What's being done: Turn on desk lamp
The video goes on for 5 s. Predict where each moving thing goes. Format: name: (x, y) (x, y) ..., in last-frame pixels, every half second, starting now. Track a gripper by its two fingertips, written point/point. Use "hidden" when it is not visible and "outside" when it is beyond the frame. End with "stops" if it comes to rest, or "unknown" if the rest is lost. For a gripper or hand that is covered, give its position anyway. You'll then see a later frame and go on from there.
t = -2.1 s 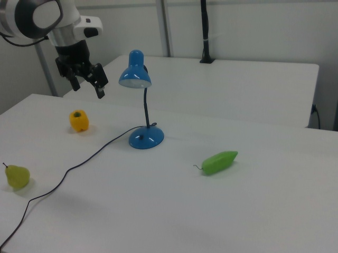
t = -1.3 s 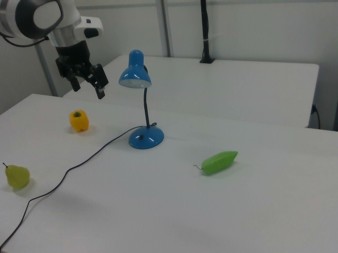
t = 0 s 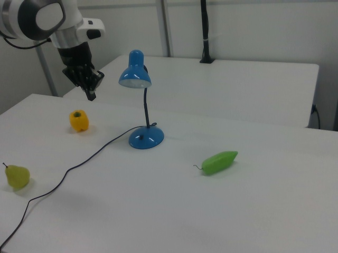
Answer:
gripper: (93, 100)/(93, 100) (95, 108)/(95, 108) (100, 126)/(100, 126) (115, 135)/(115, 135) (126, 135)/(126, 135) (137, 139)/(137, 139) (142, 138)/(142, 138) (143, 136)/(142, 136) stops

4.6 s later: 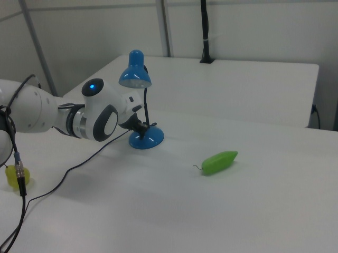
gripper: (144, 134)/(143, 134) (143, 134)/(143, 134) (142, 137)/(142, 137) (142, 138)/(142, 138) (142, 138)/(142, 138) (142, 136)/(142, 136) (143, 136)/(142, 136) (143, 136)/(142, 136) (143, 136)/(143, 136) (143, 135)/(143, 135) (127, 145)/(127, 144)

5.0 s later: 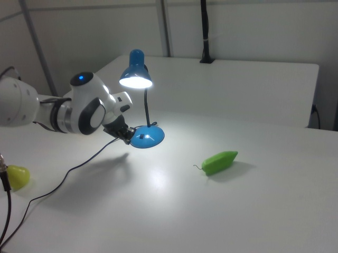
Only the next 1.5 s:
gripper: (129, 144)/(129, 144) (105, 146)/(95, 144) (88, 128)/(64, 125) (86, 111)/(63, 108)

